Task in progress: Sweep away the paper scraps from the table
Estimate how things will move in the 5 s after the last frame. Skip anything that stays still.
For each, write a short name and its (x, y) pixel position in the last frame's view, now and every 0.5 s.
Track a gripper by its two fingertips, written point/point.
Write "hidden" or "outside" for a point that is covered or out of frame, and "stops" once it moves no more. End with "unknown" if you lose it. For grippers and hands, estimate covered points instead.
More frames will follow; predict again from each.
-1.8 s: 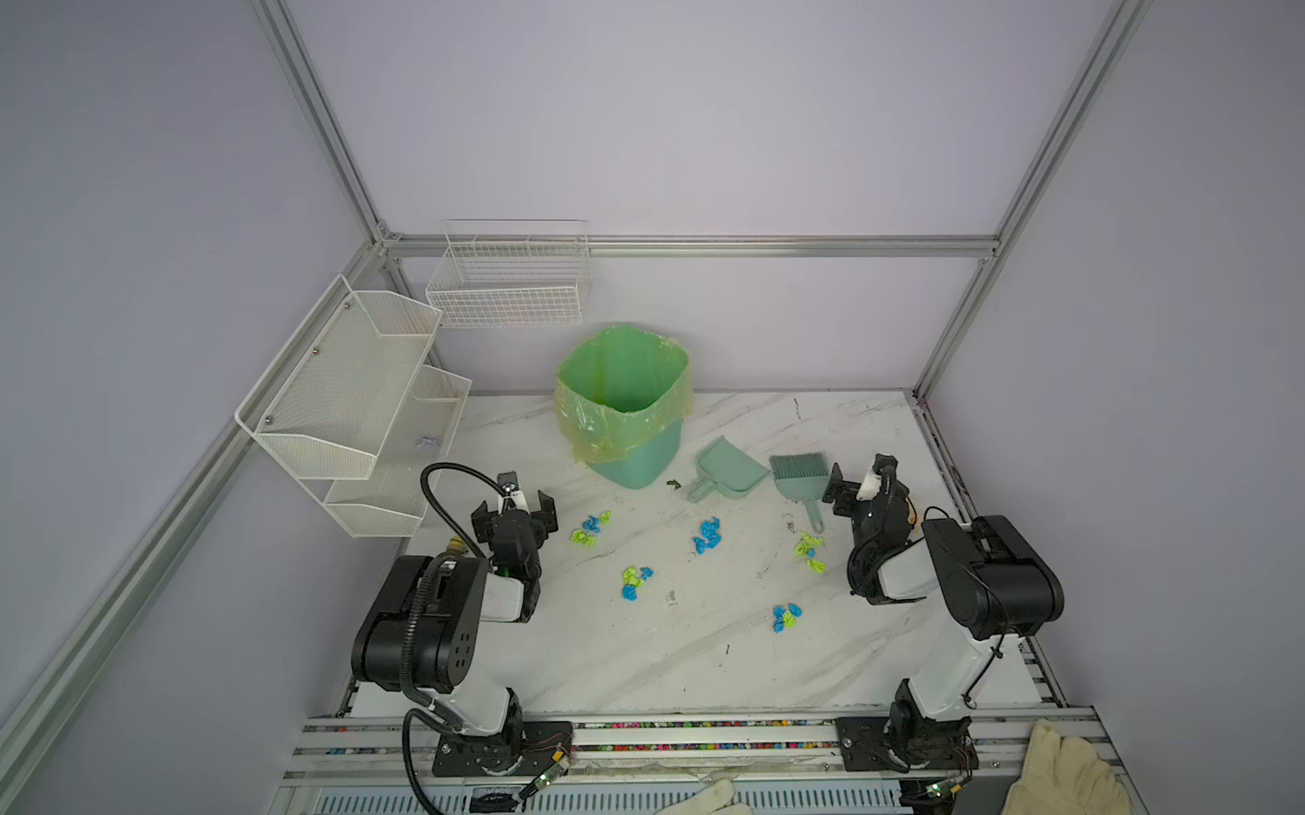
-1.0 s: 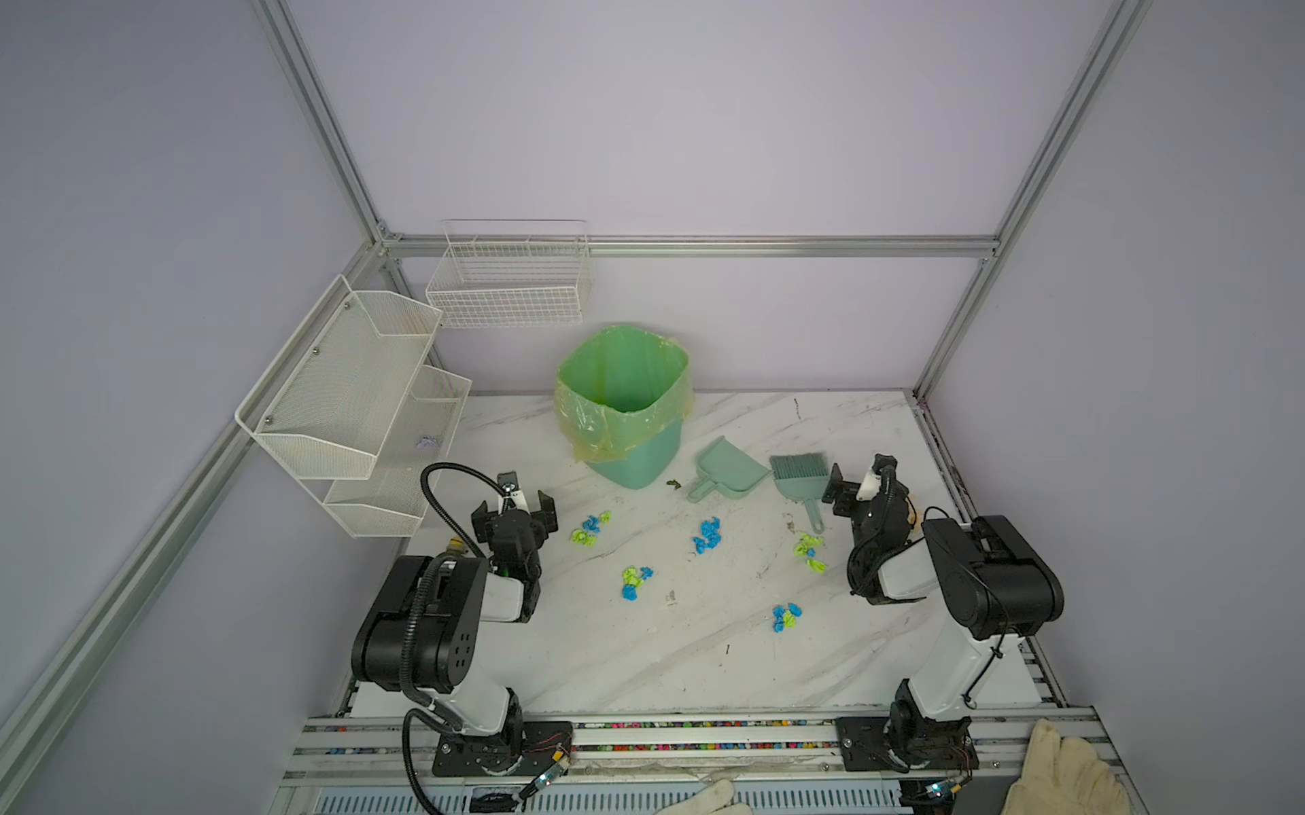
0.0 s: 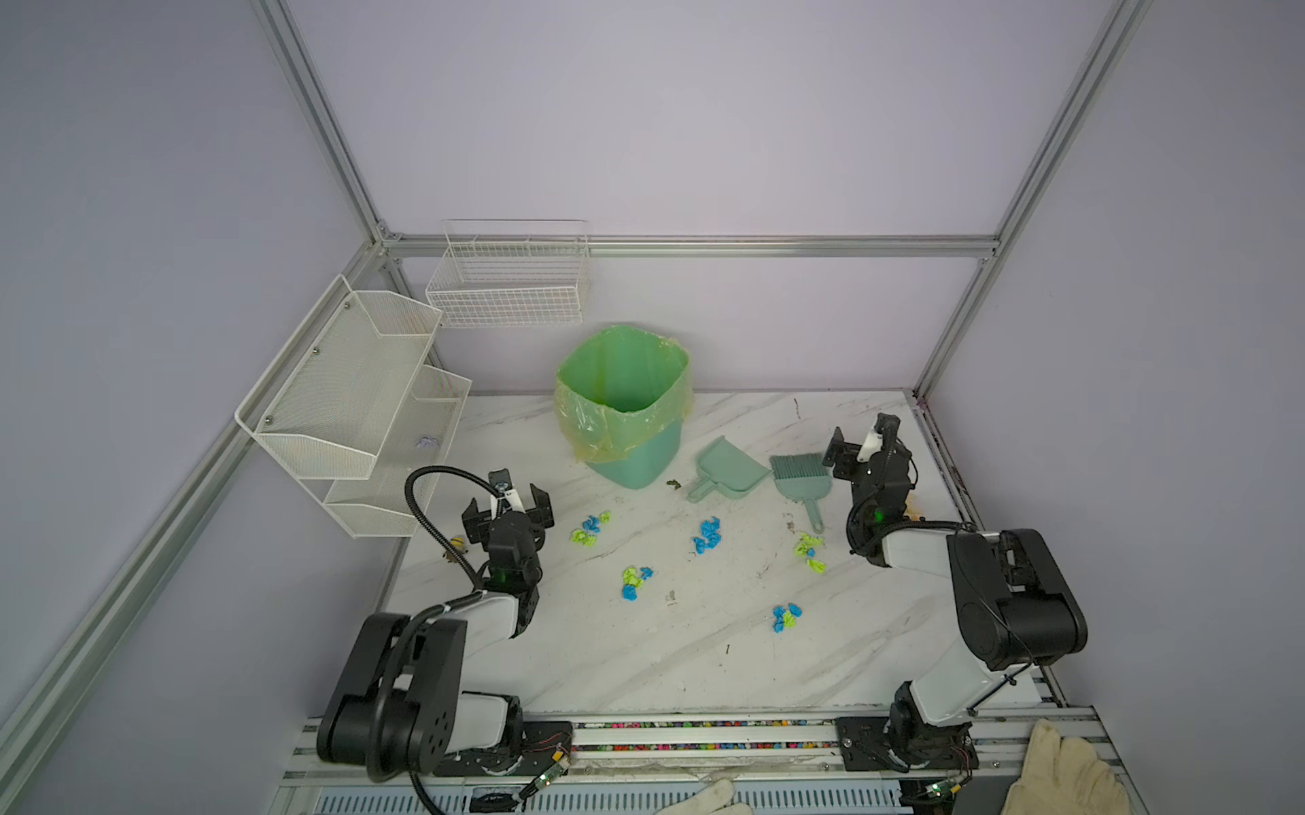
green hand brush: (801, 481) (801, 481) (801, 481) (801, 481) (801, 481) (803, 477) (805, 453) (812, 438) stops
robot's left gripper: (476, 499)/(529, 486) (549, 479)/(604, 482) (636, 496)/(688, 512) (652, 514)/(702, 528) (651, 522)/(701, 534) (653, 523)/(702, 534) (663, 513)/(712, 524) (710, 491)/(758, 500) (747, 481)/(791, 485) (764, 464)/(800, 463) (775, 463)/(802, 458)
robot's right gripper: (835, 429)/(884, 437) (803, 431)/(851, 436) (796, 484)/(840, 487) (802, 506)/(831, 509) (801, 506)/(821, 508) (805, 505)/(815, 506) (806, 490)/(816, 492) (808, 470)/(819, 472) (807, 471)/(817, 472) (806, 482)/(815, 484) (803, 485)/(812, 487)

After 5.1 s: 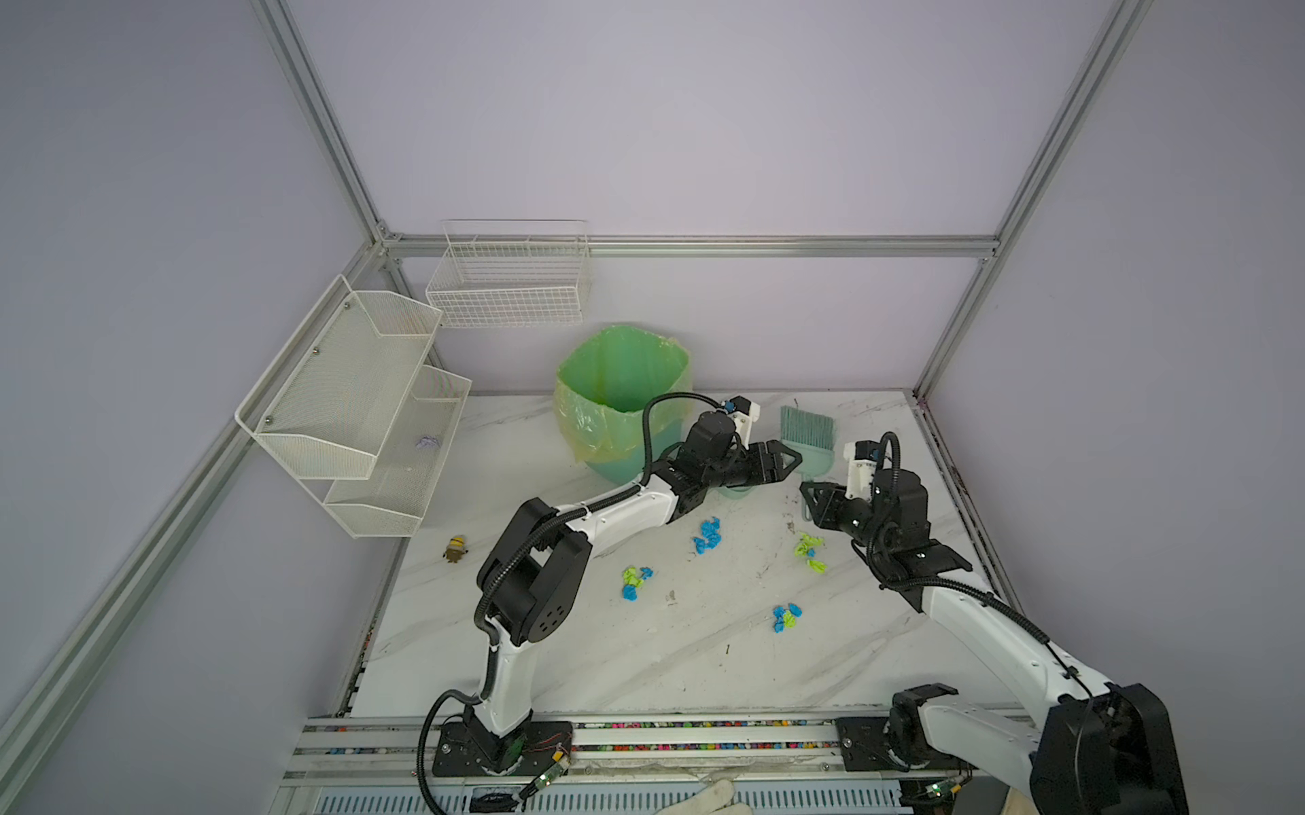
green hand brush: (808, 442) (799, 440) (790, 439) (778, 422) (767, 395) (769, 385) (772, 383) (775, 381) (778, 381) (791, 380) (820, 379)
robot's left gripper: (776, 463)/(801, 458) (791, 455)/(796, 454) (788, 453)/(790, 452) (771, 428)/(774, 427) (758, 404)/(760, 403) (761, 396)/(762, 396) (764, 400)/(765, 399) (763, 401)/(764, 400) (750, 414)/(760, 409) (722, 437)/(759, 433) (685, 477)/(732, 487)
robot's right gripper: (801, 487)/(810, 488) (796, 488)/(805, 490) (769, 485)/(796, 492) (781, 473)/(802, 488) (791, 460)/(795, 476) (790, 451)/(787, 463) (787, 440)/(785, 445) (784, 442)/(784, 443) (788, 443)/(787, 444) (799, 431)/(800, 433) (824, 426)/(828, 428)

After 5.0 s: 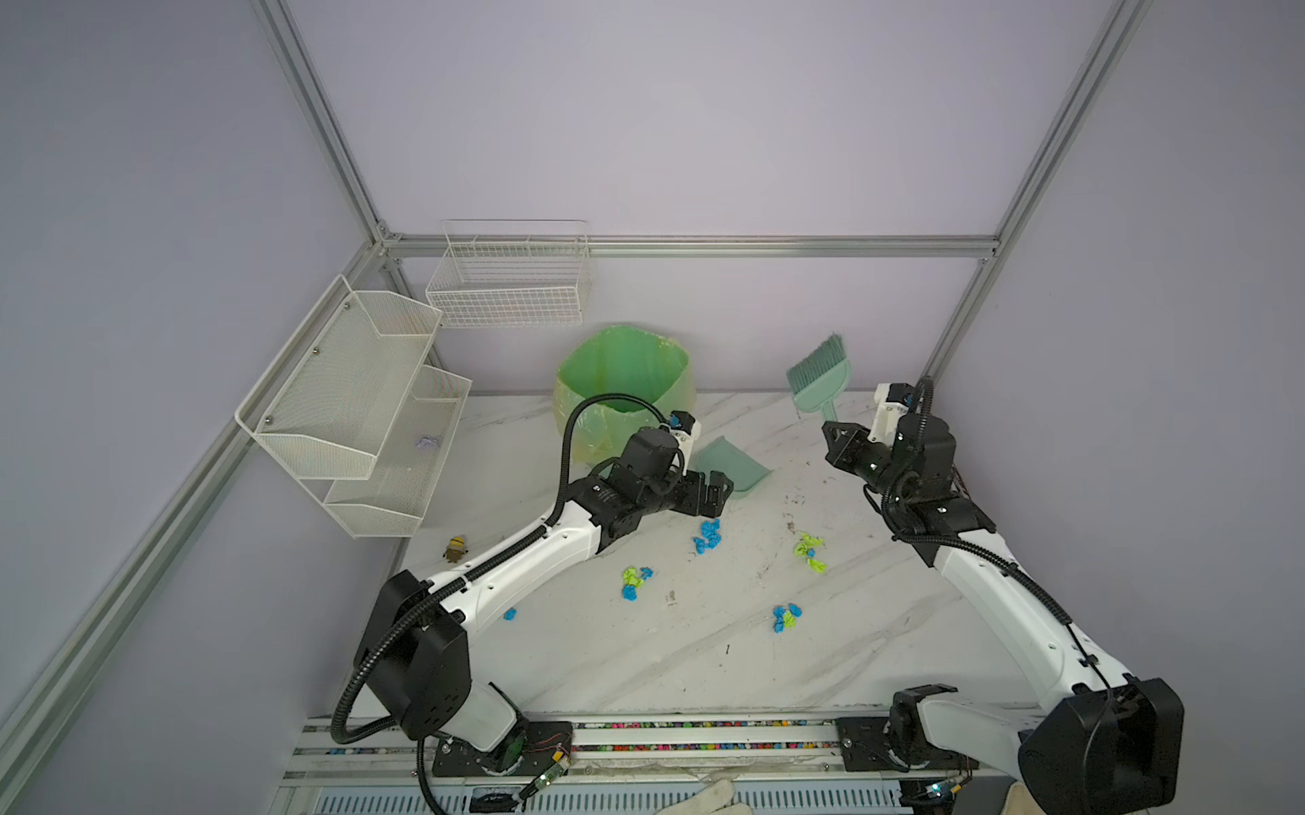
green hand brush: (820, 379) (815, 386) (809, 394) stops
robot's left gripper: (685, 477)/(732, 487) (663, 534)/(701, 542) (676, 498)/(714, 509) (688, 485)/(723, 500) (688, 494)/(719, 512) (693, 498)/(712, 509) (698, 496)/(715, 506) (700, 482)/(718, 491) (698, 492)/(715, 502) stops

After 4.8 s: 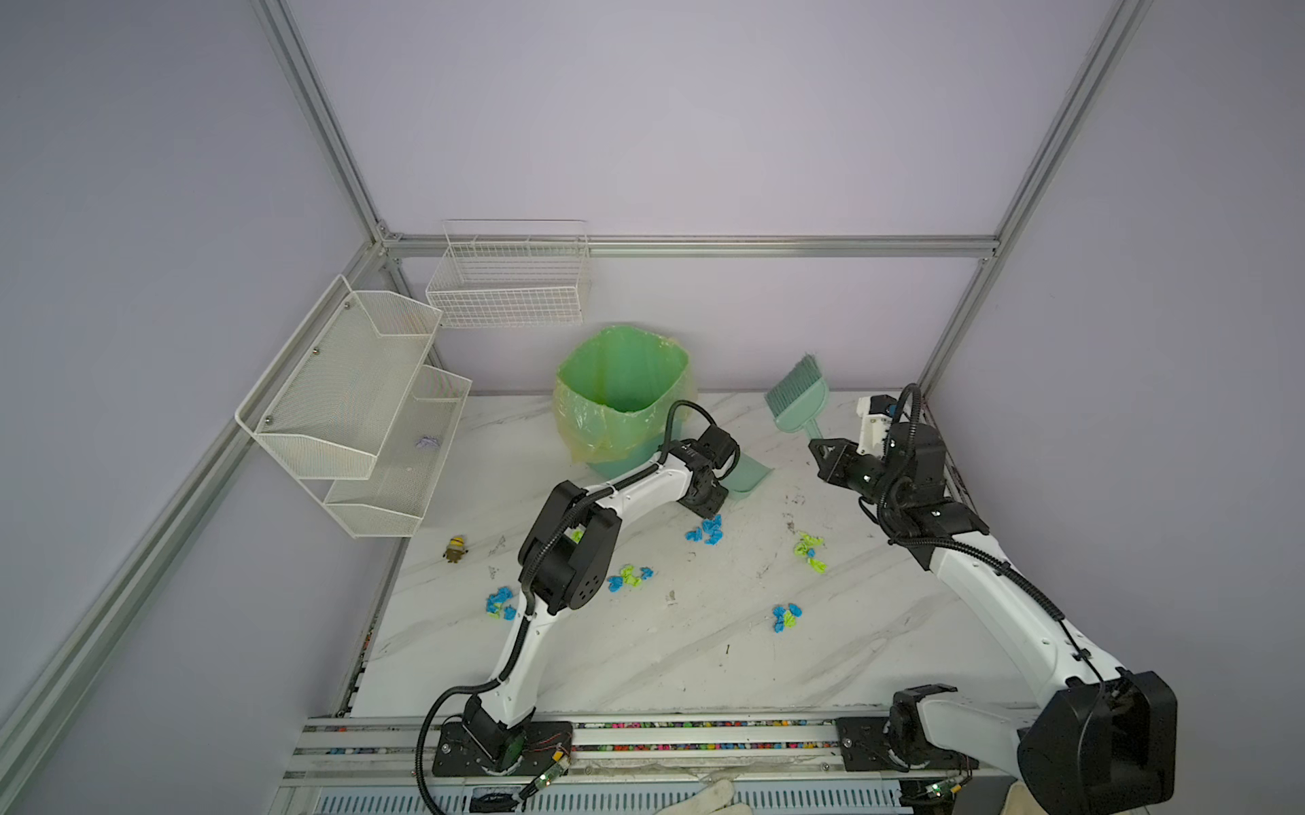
green hand brush: (797, 397) (807, 385) (816, 373) (841, 405) (863, 446) (872, 486) (869, 515) (861, 525) (843, 534) (820, 540) (812, 524)
green dustpan: (734, 473) (732, 471) (730, 469) (751, 466) (763, 483) (758, 525) (765, 550) (770, 566) (775, 575) stops
lime green paper scraps: (812, 552) (812, 552) (812, 552) (812, 552) (812, 552) (812, 552) (812, 552) (812, 552) (812, 552) (793, 559) (776, 565)
robot's left gripper: (697, 498)/(709, 506) (699, 501)/(708, 507) (697, 500)/(706, 506) (709, 461)/(719, 467) (721, 512)/(730, 519) (706, 548)/(715, 556) (716, 562)/(724, 572) (721, 585)/(729, 594) (724, 593)/(731, 602) stops
robot's right gripper: (810, 444)/(813, 445) (811, 441)/(815, 442) (822, 424)/(826, 425) (849, 440)/(854, 442) (867, 478)/(873, 480) (873, 514)/(879, 516) (870, 536)/(877, 538) (869, 540)/(875, 542) (860, 548)/(866, 550) (826, 566)/(832, 567) (828, 557)/(834, 558)

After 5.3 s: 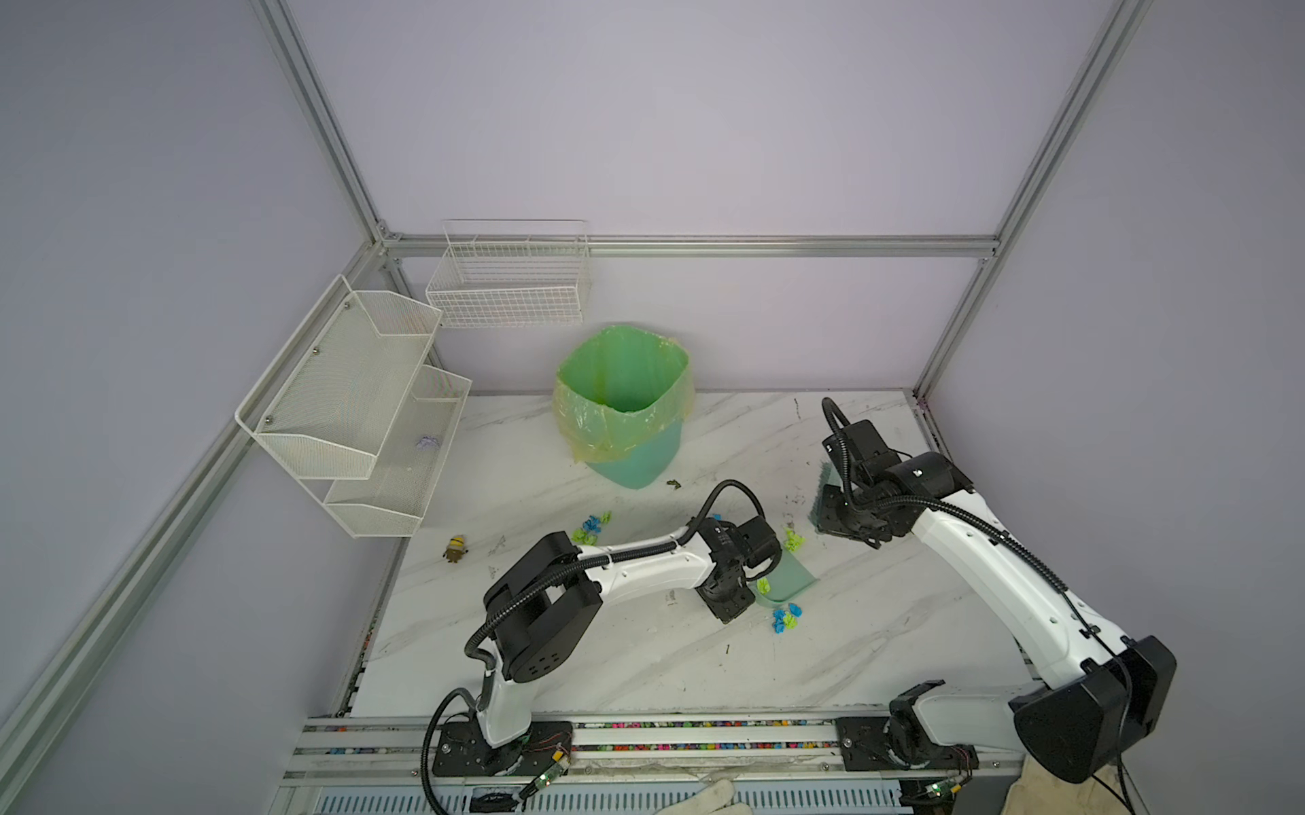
green hand brush: (826, 497) (809, 507) (781, 518) (794, 494) (801, 500) (784, 517) (799, 499) (843, 460) (862, 438) stops
green dustpan: (779, 577) (775, 573) (775, 568) (772, 566) (770, 562) (766, 558) (763, 545) (759, 525) (757, 501) (755, 479) (761, 455)
robot's left gripper: (720, 597)/(728, 606) (718, 592)/(726, 601) (718, 589)/(725, 597) (715, 586)/(723, 594) (715, 582)/(723, 590) (714, 579)/(722, 587) (712, 576)/(720, 584) (709, 550)/(717, 559) (716, 533)/(725, 541) (717, 521)/(728, 528) (722, 501)/(734, 507)
robot's right gripper: (831, 523)/(837, 524) (810, 529)/(816, 530) (793, 545)/(798, 546) (807, 521)/(812, 522) (815, 512)/(821, 514) (796, 550)/(801, 551) (804, 525)/(809, 527) (847, 490)/(853, 492) (865, 473)/(870, 475) stops

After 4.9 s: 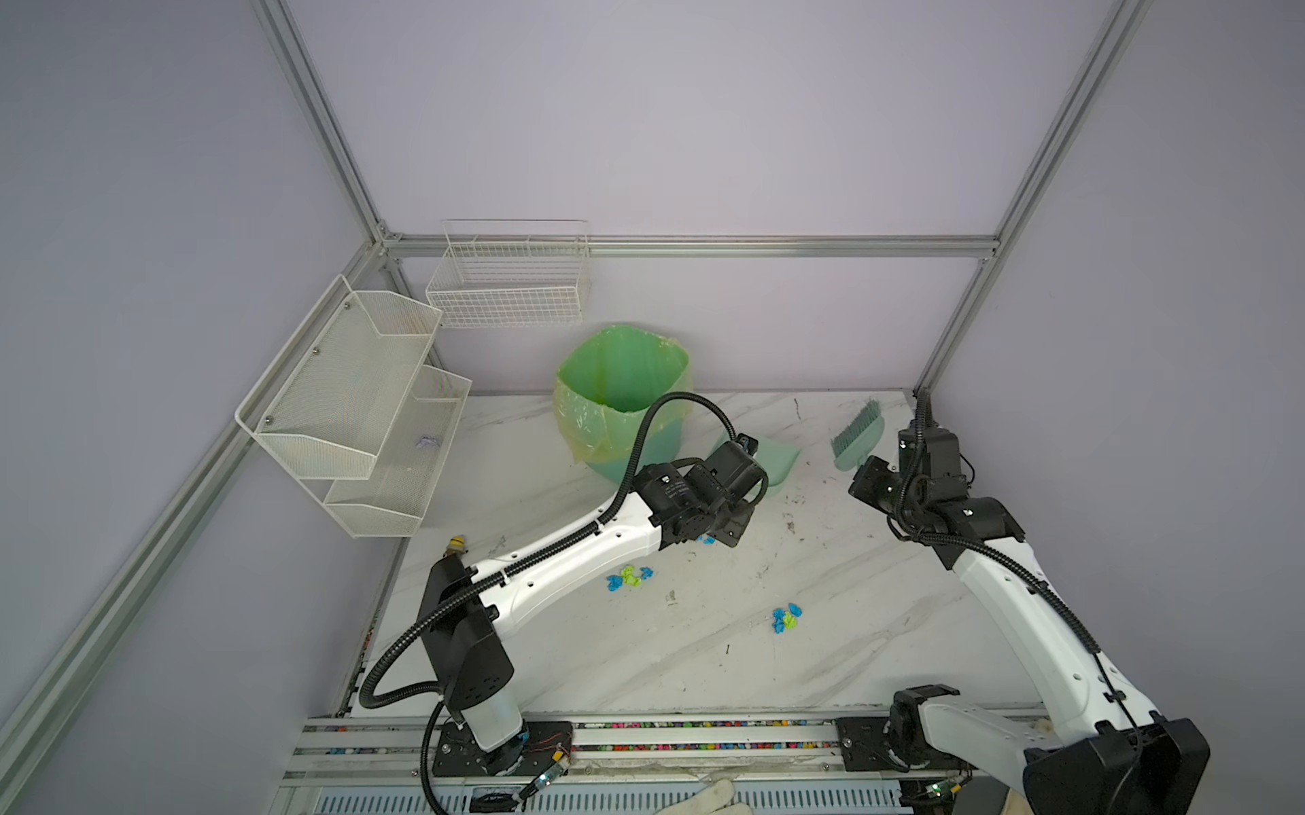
green hand brush: (858, 438) (854, 434) (852, 438) (850, 441) (846, 442) (843, 442) (840, 442) (836, 438) (833, 432) (828, 434) (824, 440)
green dustpan: (761, 460) (761, 434) (742, 412) (694, 380) (656, 358) (638, 355) (630, 341) (633, 342) (641, 358) (676, 392) (718, 428)
robot's left gripper: (721, 507)/(732, 513) (721, 489)/(733, 495) (707, 464)/(719, 469) (666, 424)/(678, 425) (640, 402)/(650, 399) (629, 415)/(635, 409) (624, 391)/(624, 383) (625, 389)/(623, 381) (622, 413)/(623, 405) (655, 436)/(660, 431) (685, 486)/(693, 485)

